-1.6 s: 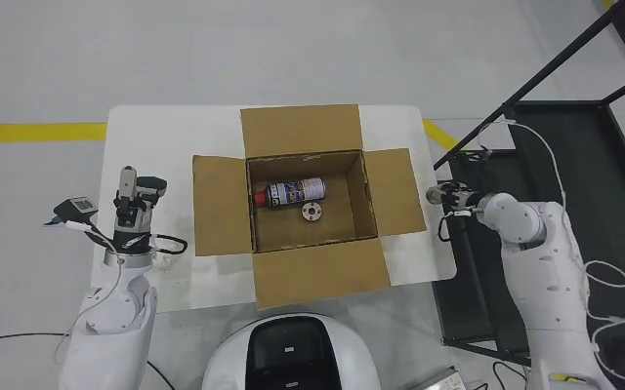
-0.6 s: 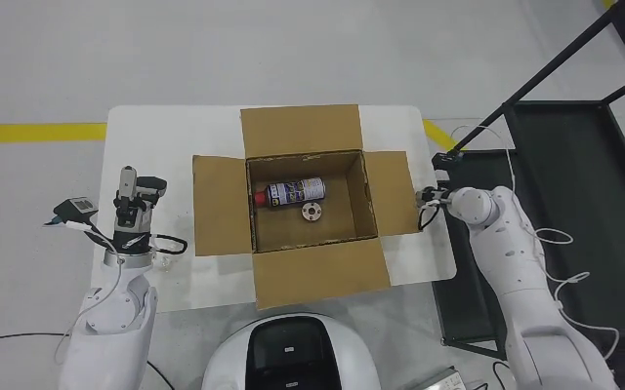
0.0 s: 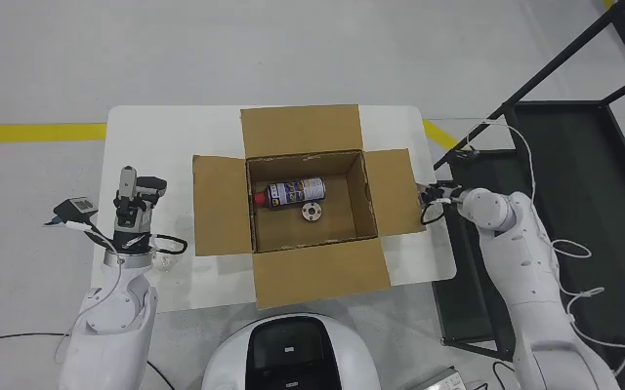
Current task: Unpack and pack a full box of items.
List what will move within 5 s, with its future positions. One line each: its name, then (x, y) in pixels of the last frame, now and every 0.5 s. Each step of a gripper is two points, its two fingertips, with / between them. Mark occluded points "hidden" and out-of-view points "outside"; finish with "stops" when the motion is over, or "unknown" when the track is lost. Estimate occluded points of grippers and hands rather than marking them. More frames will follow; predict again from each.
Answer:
robot's right gripper: (412, 185)/(451, 192) (410, 166)/(456, 160) (338, 212)/(376, 176) (329, 216)/(365, 178) (300, 228)/(335, 190) (303, 227)/(338, 191) (303, 227)/(338, 191) (302, 227)/(338, 191) (283, 223)/(320, 196) (286, 223)/(324, 201) (288, 225)/(326, 205)

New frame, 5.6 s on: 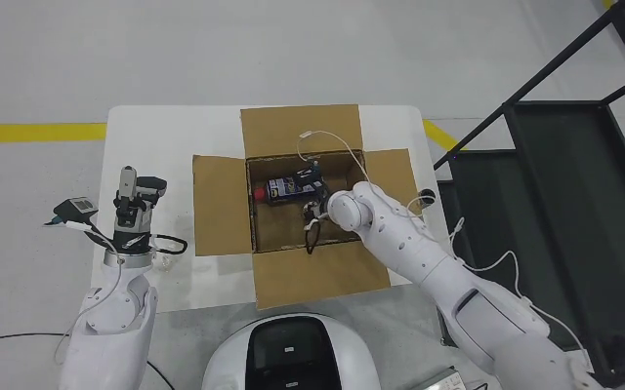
round metal flange: (311, 212) (314, 210) (315, 212) (314, 215) (315, 215) (316, 212) (316, 204) (316, 202) (316, 202) (330, 196) (397, 200)
robot's right gripper: (301, 213)/(313, 208) (303, 208)/(315, 202) (310, 215)/(321, 209) (304, 221)/(316, 214) (298, 226)/(323, 212) (305, 218)/(317, 211) (307, 211)/(319, 202) (306, 209)/(319, 201) (306, 209)/(319, 201) (318, 204)/(331, 196) (390, 206)/(401, 202)

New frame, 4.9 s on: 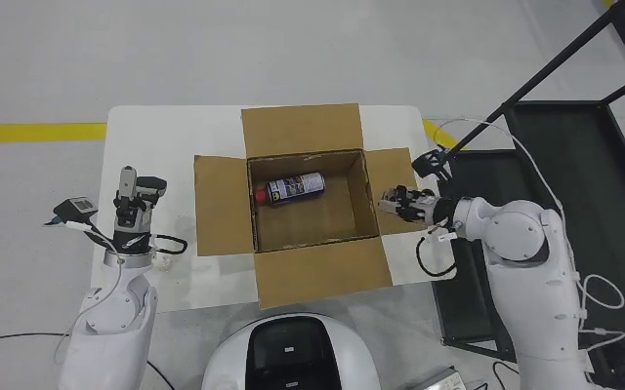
round metal flange: (390, 198) (428, 211) (434, 230) (426, 238) (426, 233) (422, 231) (421, 231) (421, 231) hidden hidden hidden
robot's right gripper: (378, 204)/(388, 198) (418, 211)/(428, 211) (422, 227)/(433, 230) (416, 235)/(428, 239) (412, 222)/(424, 227) (405, 220)/(433, 232) (426, 202)/(465, 218) (374, 179)/(422, 167) (312, 220)/(340, 176) (312, 221)/(339, 177) (314, 218)/(322, 166)

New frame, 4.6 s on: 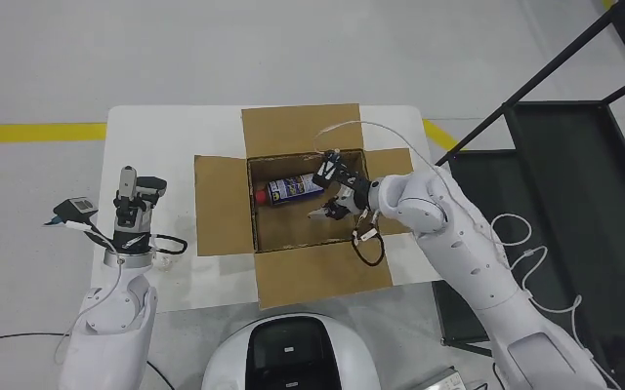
robot's right gripper: (309, 220)/(334, 172) (313, 215)/(321, 163) (315, 219)/(319, 167) (312, 218)/(304, 168) (306, 217)/(298, 170) (303, 221)/(294, 175) (308, 224)/(299, 184) (305, 220)/(301, 191) (308, 211)/(307, 190) (310, 191)/(308, 169) (315, 197)/(311, 174)

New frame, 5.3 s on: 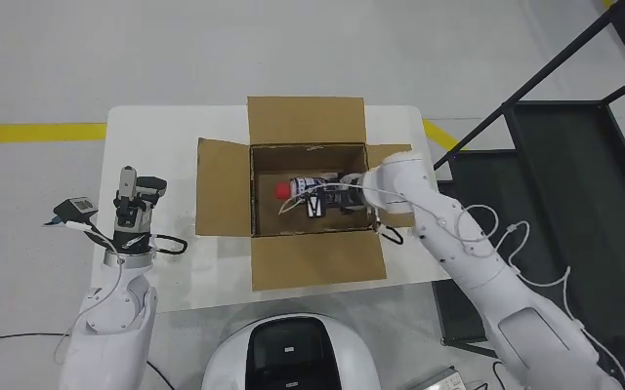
blue spray can with red cap: (312, 189) (325, 172) (385, 181) (405, 187) (423, 192) (489, 213) (471, 217) (456, 229) (446, 247) (443, 247) (440, 249)
robot's right gripper: (330, 209)/(327, 182) (335, 195)/(339, 164) (368, 200)/(384, 173) (384, 206)/(404, 181) (396, 207)/(416, 183) (457, 223)/(474, 209) (457, 219)/(475, 206) (433, 235)/(450, 227) (424, 251)/(443, 243) (422, 250)/(442, 242) (417, 243)/(437, 236)

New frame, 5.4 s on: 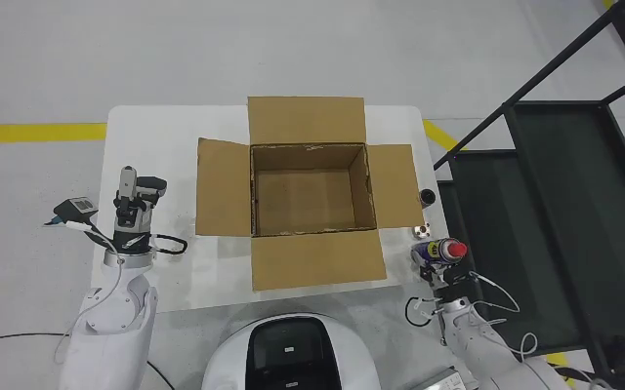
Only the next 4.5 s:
blue spray can with red cap: (437, 252) (439, 257) (440, 256) (440, 256) (440, 256) (440, 252) (449, 247) (456, 235) (438, 210) (419, 185)
robot's right gripper: (410, 251)/(442, 241) (414, 256)/(456, 243) (415, 265)/(457, 249) (415, 275)/(456, 255) (414, 265)/(454, 250) (416, 253)/(448, 243) (426, 245)/(444, 239) (442, 228)/(464, 217) (410, 192)/(435, 175) (385, 183)/(408, 164)

